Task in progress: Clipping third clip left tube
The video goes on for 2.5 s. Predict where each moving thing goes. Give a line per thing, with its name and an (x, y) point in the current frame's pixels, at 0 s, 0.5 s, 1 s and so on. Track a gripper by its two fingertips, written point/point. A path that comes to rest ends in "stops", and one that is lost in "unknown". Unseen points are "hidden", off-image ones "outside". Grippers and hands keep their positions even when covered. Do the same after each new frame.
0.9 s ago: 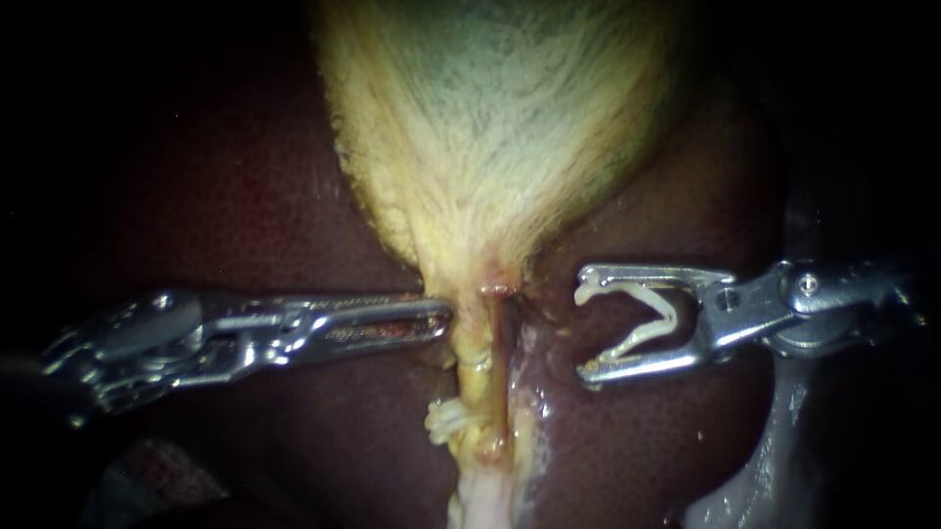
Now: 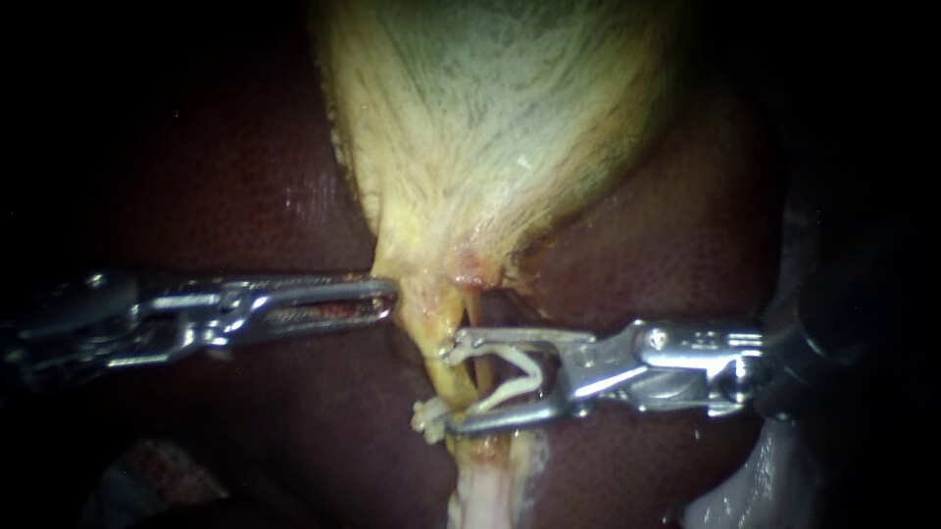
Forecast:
white surgical clip: (494, 376) (470, 379) (451, 378) (435, 375) (432, 360) (428, 345)
right gripper: (447, 339)/(445, 426) (432, 342)/(426, 421) (415, 339)/(407, 417) (396, 334)/(390, 413) (390, 336)/(384, 384) (385, 338)/(378, 356)

